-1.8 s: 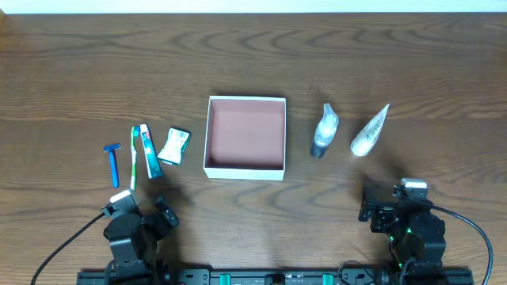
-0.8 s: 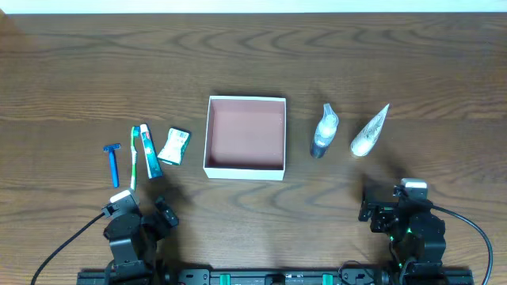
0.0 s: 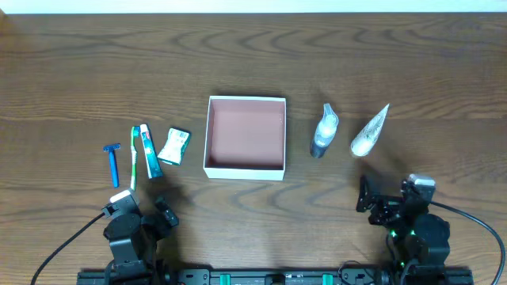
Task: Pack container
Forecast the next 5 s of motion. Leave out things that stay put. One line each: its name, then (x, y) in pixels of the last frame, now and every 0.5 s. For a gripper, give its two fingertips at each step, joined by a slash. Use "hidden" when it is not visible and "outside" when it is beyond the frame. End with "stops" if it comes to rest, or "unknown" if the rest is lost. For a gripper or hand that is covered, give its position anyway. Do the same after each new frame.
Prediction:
clear pump bottle with dark liquid: (325, 131) (325, 131) (325, 131) (325, 131) (325, 131) (325, 131) (325, 132) (321, 131) (292, 129) (264, 127) (271, 112)
robot's right gripper: (364, 176)/(401, 181) (370, 148)/(411, 150) (356, 73)/(400, 69) (316, 98)/(361, 99) (311, 111)/(352, 112) (309, 127)/(348, 128) (318, 126)/(338, 127) (324, 122)/(340, 123) (297, 101)/(315, 98) (256, 118)/(270, 114) (265, 106)/(290, 104)

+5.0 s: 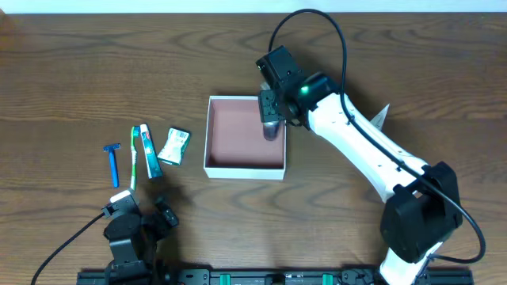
white lotion tube: (369, 133) (369, 133) (368, 132) (367, 130) (346, 128) (305, 128) (280, 137) (276, 140) stops
robot's right gripper: (265, 106)/(290, 104) (273, 106)/(305, 101) (387, 96)/(425, 104) (366, 118)/(386, 124) (369, 116)/(369, 116) (312, 120)/(312, 120) (281, 124)/(281, 124) (265, 120)/(288, 116) (347, 81)/(393, 89) (415, 79)/(460, 103) (415, 80)/(460, 103)

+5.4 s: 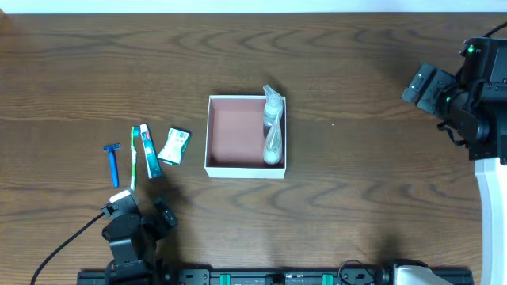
robot's left gripper: (125, 216)/(160, 198) (121, 181)/(155, 165) (102, 146)/(144, 129) (103, 146)/(142, 137) (109, 152)/(138, 148) (111, 151)/(134, 148) (112, 149)/(134, 146) (112, 149)/(135, 146) (118, 148)/(140, 146) (116, 148)/(139, 146) (109, 147)/(133, 144)

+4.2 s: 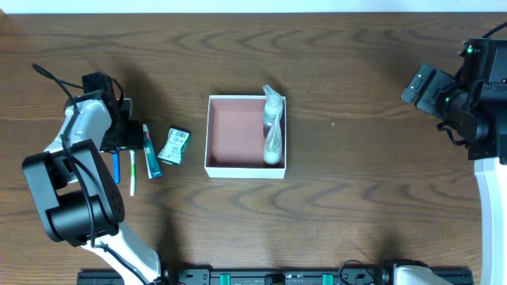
blue razor: (116, 160) (116, 162) (117, 163) (118, 165) (118, 165) (114, 153) (162, 130) (215, 132) (227, 138) stops
robot's left gripper: (117, 148)/(140, 146) (117, 150)/(140, 148) (101, 153)/(125, 148) (106, 168)/(129, 162) (115, 164)/(123, 161) (110, 150)/(111, 150) (185, 106)/(186, 106) (226, 125)/(227, 125) (221, 129)/(230, 130) (192, 108)/(215, 109) (116, 148)/(142, 141)

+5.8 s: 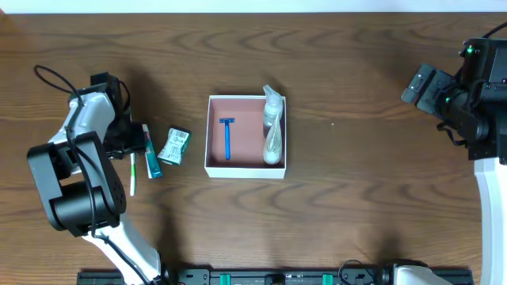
green and white toothbrush: (134, 159) (132, 159) (138, 143) (200, 119) (232, 133) (246, 139) stops
teal and red toothpaste tube: (150, 151) (150, 151) (150, 151) (150, 151) (150, 151) (150, 151) (150, 151) (150, 151) (150, 151) (148, 153) (182, 141)
robot's left gripper: (123, 157)/(140, 153) (131, 156)/(134, 155) (128, 131)/(129, 131) (224, 109)/(225, 109) (235, 124)/(236, 124) (224, 131)/(233, 132) (218, 112)/(236, 113) (140, 129)/(169, 124) (136, 146)/(160, 139) (141, 149)/(150, 145) (144, 135)/(147, 134)

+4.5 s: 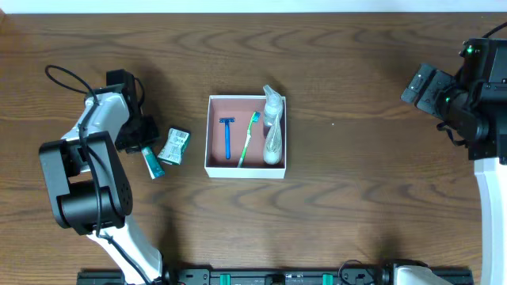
teal and red toothpaste tube: (148, 153) (182, 141) (215, 129) (232, 131) (240, 135) stops
green and white soap packet: (174, 146) hidden hidden hidden hidden (174, 146) (174, 146) (173, 147) (171, 145) (195, 138) (228, 130)
robot's left gripper: (141, 149)/(150, 145) (144, 135)/(147, 134) (215, 114)/(220, 114) (223, 131)/(234, 132) (215, 120)/(233, 120) (143, 130)/(170, 128) (155, 139)/(183, 140) (161, 148)/(187, 150) (165, 155)/(180, 155) (192, 112)/(209, 113) (221, 128)/(237, 129)

